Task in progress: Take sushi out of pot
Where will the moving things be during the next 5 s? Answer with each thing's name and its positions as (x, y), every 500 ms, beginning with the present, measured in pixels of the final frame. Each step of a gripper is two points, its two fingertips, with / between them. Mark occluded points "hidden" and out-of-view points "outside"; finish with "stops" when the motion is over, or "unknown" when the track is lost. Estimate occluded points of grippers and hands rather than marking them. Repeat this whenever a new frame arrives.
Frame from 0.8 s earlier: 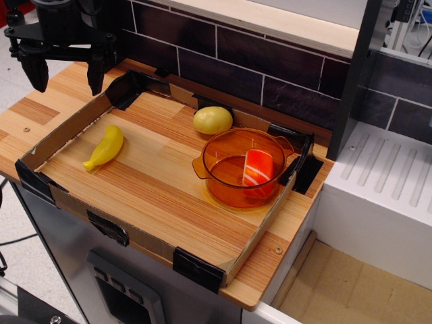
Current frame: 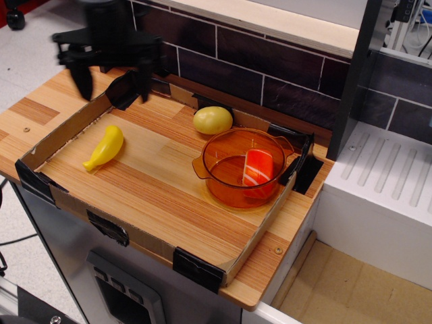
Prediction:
salmon sushi: (259, 173) (259, 173) (259, 173) (259, 173) (259, 173) (253, 175) (247, 175) (234, 150) (196, 140) (152, 168) (130, 184)
black robot gripper: (87, 100)/(144, 102) (140, 97)/(198, 98) (205, 126)/(265, 128) (213, 152)/(272, 154) (221, 164)/(278, 167) (223, 172)/(275, 176) (225, 174)/(268, 177) (213, 149)/(255, 150) (174, 139)/(217, 140) (133, 167)/(172, 170) (112, 182)/(148, 189)

